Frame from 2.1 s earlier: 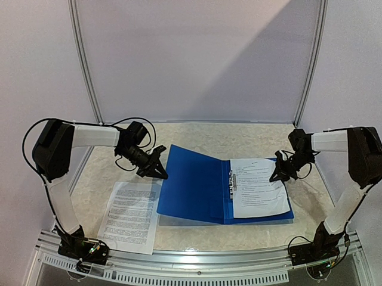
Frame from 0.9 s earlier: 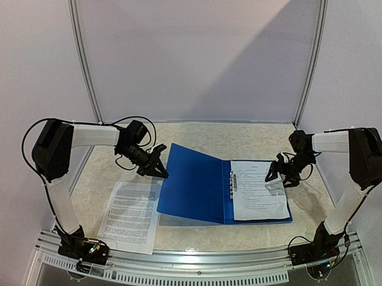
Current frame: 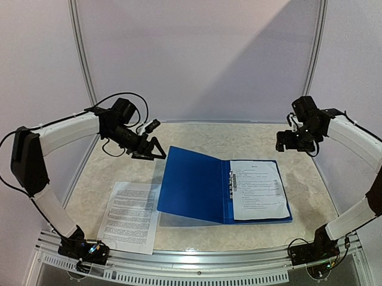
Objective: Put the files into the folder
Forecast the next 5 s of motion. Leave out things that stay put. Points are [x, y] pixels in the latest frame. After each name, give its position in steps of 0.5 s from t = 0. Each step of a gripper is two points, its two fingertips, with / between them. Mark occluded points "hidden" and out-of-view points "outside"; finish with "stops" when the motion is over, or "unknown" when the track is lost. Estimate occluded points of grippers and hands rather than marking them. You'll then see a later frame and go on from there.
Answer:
sheet with dense text: [131, 217] [131, 217] [131, 217] [131, 217] [132, 218] [133, 218] [124, 207] [118, 180] [122, 163] [135, 151] [153, 133]
robot's left gripper: [153, 159]/[165, 157] [98, 177]/[114, 171] [105, 189]/[120, 183] [118, 189]/[129, 183] [124, 191]/[130, 187] [131, 189]/[131, 189] [124, 170]/[124, 170] [111, 144]/[111, 144] [108, 125]/[108, 125] [96, 120]/[103, 125] [110, 105]/[102, 124]
robot's right gripper: [275, 148]/[297, 149] [163, 154]/[189, 148] [127, 211]/[148, 203] [143, 216]/[164, 208] [145, 223]/[165, 212] [145, 218]/[165, 209] [146, 212]/[166, 203] [145, 164]/[163, 160] [138, 152]/[142, 150] [155, 145]/[155, 145] [175, 129]/[175, 129]

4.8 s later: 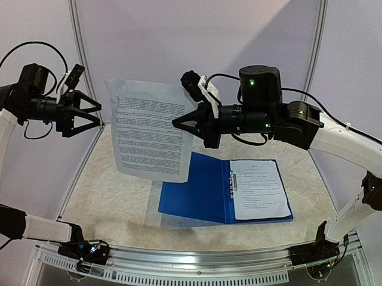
sheet with dense text: [152, 129] [156, 140] [156, 141] [153, 125] [149, 110] [152, 115] [199, 114] [271, 150] [278, 163] [269, 167] [265, 177]
robot's left gripper: [102, 108]/[100, 122] [121, 103]/[116, 121] [126, 111]/[126, 111] [123, 108]/[123, 108] [113, 88]/[113, 88] [118, 90]/[118, 90] [129, 100]/[139, 109] [151, 163]/[166, 161] [166, 176]/[172, 172] [170, 176]/[170, 176] [170, 176]/[170, 176]
robot's right gripper: [173, 124]/[173, 124] [176, 134]/[176, 134] [180, 130]/[180, 130] [184, 134]/[188, 123] [179, 127]/[189, 108] [173, 115]/[174, 113] [209, 108]/[209, 108] [278, 137]/[278, 137] [282, 152]/[282, 152] [272, 153]/[272, 153] [272, 163]/[272, 163]

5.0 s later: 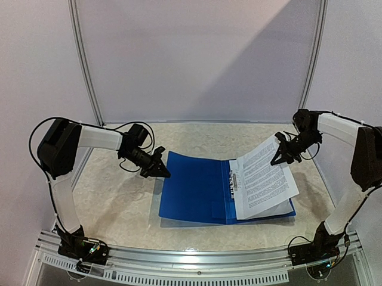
sheet with dense text: [264, 178] [262, 182] [260, 183] [260, 182] [260, 183] [260, 185] [261, 185] [261, 184] [260, 188] [260, 189] [257, 188]
robot's right gripper: [272, 164]/[272, 164] [269, 171]/[269, 171] [267, 172]/[267, 172] [268, 172]/[268, 172] [267, 171]/[269, 173] [270, 175]/[271, 175] [271, 175]/[271, 175] [269, 175]/[271, 176] [267, 173]/[284, 180] [282, 171]/[302, 171] [289, 181]/[302, 179]

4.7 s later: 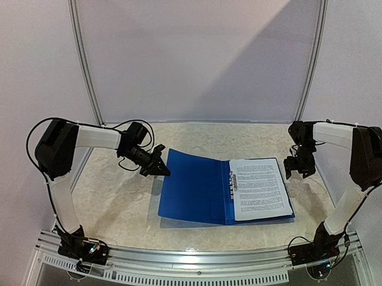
blue folder: [224, 189] [219, 187] stops
sheet with dense text: [260, 189] [254, 187] stops
robot's left gripper: [170, 174]/[170, 174] [167, 172]/[167, 172] [163, 170]/[163, 170] stops
robot's right gripper: [288, 178]/[304, 177] [282, 182]/[296, 180] [279, 161]/[290, 159] [213, 160]/[219, 158] [207, 164]/[217, 160] [209, 172]/[220, 168] [211, 172]/[225, 166] [211, 172]/[222, 168] [254, 138]/[260, 138] [283, 168]/[283, 168] [272, 171]/[272, 171]

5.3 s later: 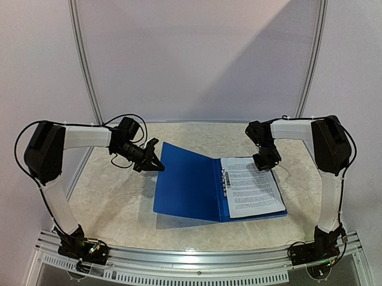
robot's right gripper: [268, 169]/[268, 169] [255, 163]/[258, 162] [224, 167]/[227, 165] [225, 170]/[228, 168] [225, 172]/[228, 170] [224, 173]/[227, 172] [225, 177]/[228, 175] [227, 185]/[231, 183] [216, 163]/[228, 159] [214, 169]/[224, 167] [214, 170]/[225, 168]

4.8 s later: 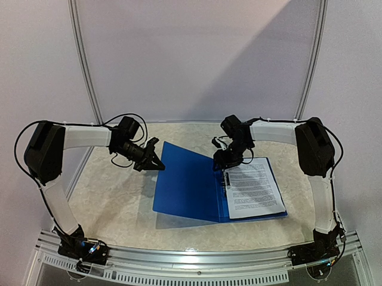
robot's right gripper: [214, 170]/[224, 168] [215, 170]/[223, 168] [216, 170]/[222, 169] [216, 173]/[221, 172] [216, 179]/[222, 178] [226, 154]/[236, 152] [230, 145]/[252, 137] [235, 129]/[251, 129] [218, 170]/[231, 169] [225, 192]/[227, 180] [225, 183]/[224, 175]

